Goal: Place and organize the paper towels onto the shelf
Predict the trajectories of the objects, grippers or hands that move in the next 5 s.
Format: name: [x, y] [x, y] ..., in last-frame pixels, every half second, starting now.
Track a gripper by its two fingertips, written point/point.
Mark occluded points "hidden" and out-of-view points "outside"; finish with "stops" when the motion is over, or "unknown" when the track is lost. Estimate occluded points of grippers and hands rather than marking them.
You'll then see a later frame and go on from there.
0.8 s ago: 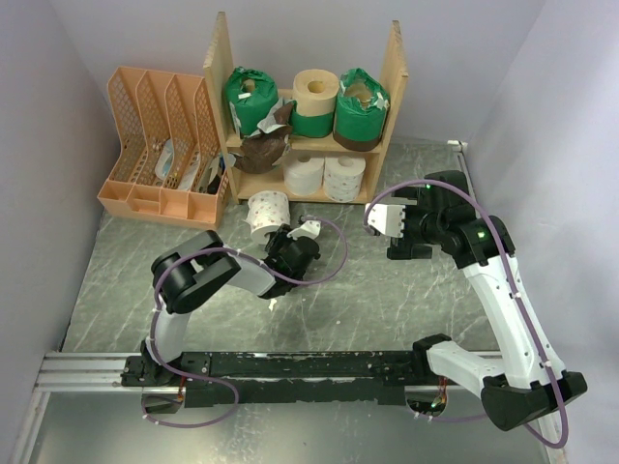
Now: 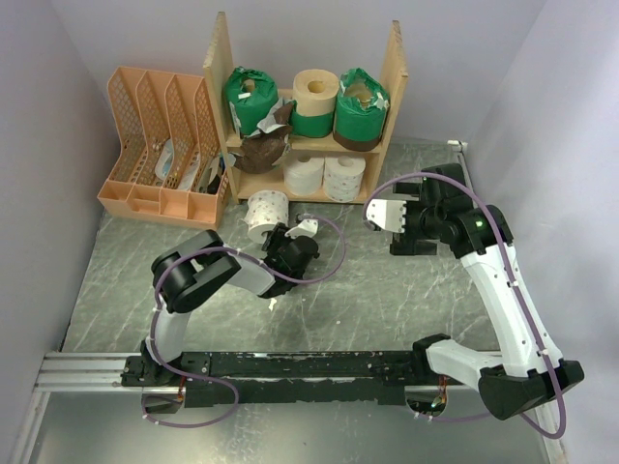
white dotted paper roll: [267, 215] [265, 215] [269, 216] [265, 214] [262, 209] [266, 204] [276, 192] [287, 187] [291, 210] [275, 201] [270, 188]
robot's left gripper: [269, 230]/[284, 235] [266, 228]/[281, 232] [274, 226]/[289, 231] [270, 224]/[283, 229] [270, 222]/[272, 222] [274, 216]/[276, 217] [286, 206]/[289, 208] [288, 194]/[291, 197] [277, 214]/[278, 217] [271, 190]/[271, 194] [263, 188]/[263, 191]

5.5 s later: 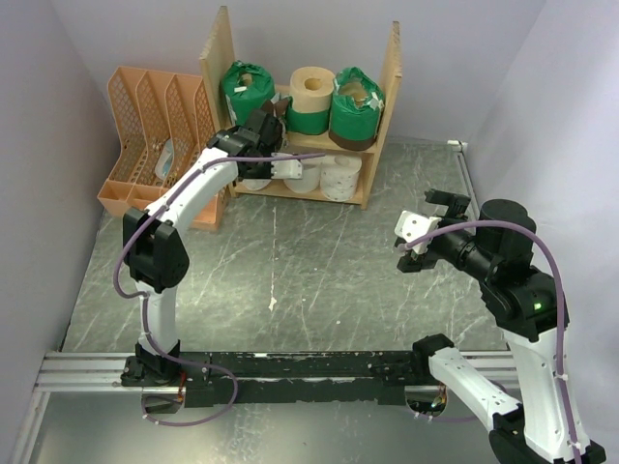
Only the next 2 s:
robot's left gripper: [247, 167]/[247, 171] [249, 161]/[248, 176] [252, 149]/[251, 181] [269, 163]/[268, 199] [161, 109]/[212, 146]
robot's right gripper: [405, 235]/[424, 192] [405, 235]/[424, 192] [404, 235]/[423, 192] [404, 240]/[422, 197] [403, 222]/[439, 187]

